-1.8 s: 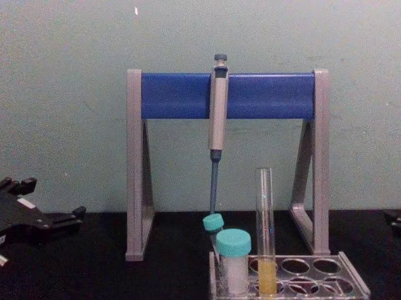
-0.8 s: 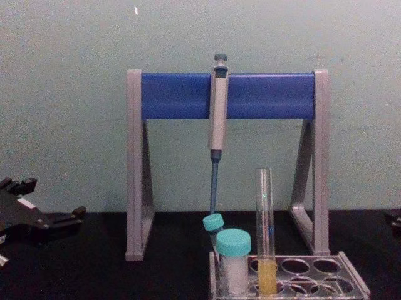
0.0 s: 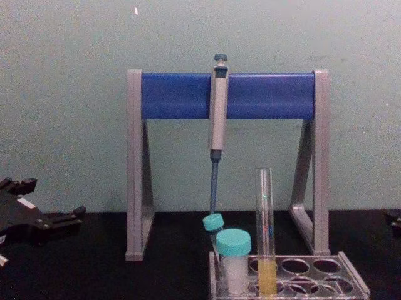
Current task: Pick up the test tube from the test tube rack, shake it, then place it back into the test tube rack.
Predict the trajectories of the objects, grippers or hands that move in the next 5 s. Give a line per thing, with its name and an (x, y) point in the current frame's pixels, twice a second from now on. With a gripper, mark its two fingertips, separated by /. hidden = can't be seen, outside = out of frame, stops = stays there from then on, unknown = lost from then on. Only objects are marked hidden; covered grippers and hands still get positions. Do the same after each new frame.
robot's right gripper: (388, 214)/outside (388, 214)/outside (390, 214)/outside (377, 222)/outside (332, 225)/(372, 207) (286, 219)/(321, 204) (254, 210)/(288, 197) (245, 217)/(279, 202) (244, 220)/(278, 205) (246, 218)/(275, 205) (255, 214)/(269, 208)

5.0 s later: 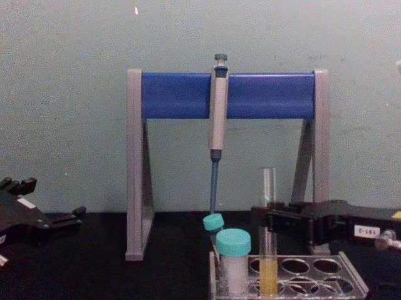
glass test tube with yellow liquid: (268, 241) (273, 239) (273, 234) (271, 226) (279, 196) (285, 177) (291, 158) (309, 156) (322, 166) (294, 156) (291, 146)
robot's right gripper: (255, 214)/(269, 208) (259, 213)/(267, 209) (259, 207)/(268, 202) (257, 198)/(266, 193) (265, 159)/(274, 154) (278, 128)/(287, 124) (277, 121)/(286, 117) (304, 117)/(314, 114) (311, 131)/(320, 127) (276, 119)/(285, 116) (282, 111)/(291, 109)

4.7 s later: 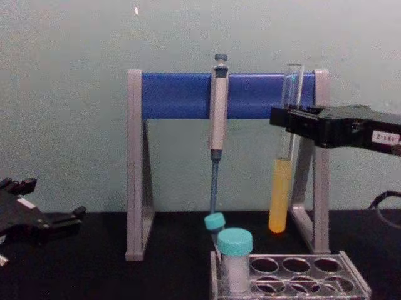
glass test tube with yellow liquid: (286, 148) (294, 145) (310, 156) (326, 166) (302, 165) (296, 154) (296, 148) (316, 149) (311, 157) (295, 164) (297, 155)
robot's right gripper: (275, 113)/(285, 110) (284, 111)/(293, 109) (298, 112)/(307, 110) (317, 130)/(326, 126) (277, 126)/(287, 123) (279, 116)/(289, 113) (286, 114)/(295, 112) (301, 113)/(311, 110) (315, 125)/(324, 122) (277, 125)/(286, 121) (283, 113)/(292, 110)

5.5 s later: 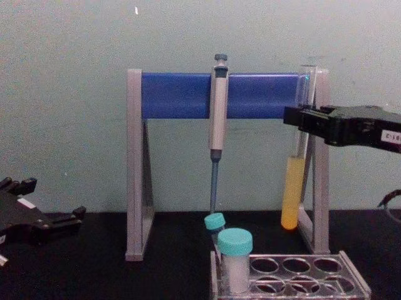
glass test tube with yellow liquid: (298, 146) (298, 146) (298, 147) (294, 148) (286, 163) (282, 180) (279, 191) (276, 197) (273, 211) (272, 224) (272, 234)
robot's right gripper: (288, 112)/(298, 110) (288, 112)/(298, 110) (288, 113)/(298, 110) (284, 112)/(293, 109) (272, 126)/(281, 121) (269, 146)/(276, 141) (268, 156)/(275, 150) (263, 161)/(271, 156) (260, 177)/(267, 171) (258, 197)/(265, 191) (259, 209)/(266, 203)

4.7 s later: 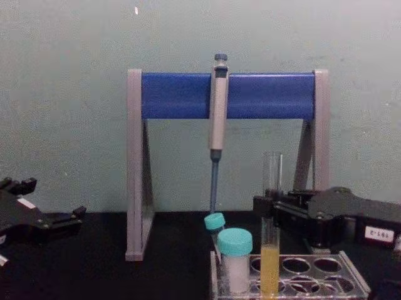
glass test tube with yellow liquid: (271, 229) (273, 237) (273, 241) (271, 241) (261, 241) stops
robot's right gripper: (257, 203)/(265, 197) (259, 212)/(267, 206) (260, 217)/(268, 211) (259, 217)/(268, 211) (249, 223)/(273, 205) (246, 227)/(278, 202) (248, 202)/(281, 179) (310, 111)/(354, 103) (359, 174)/outside (358, 240)/outside (355, 253)/outside

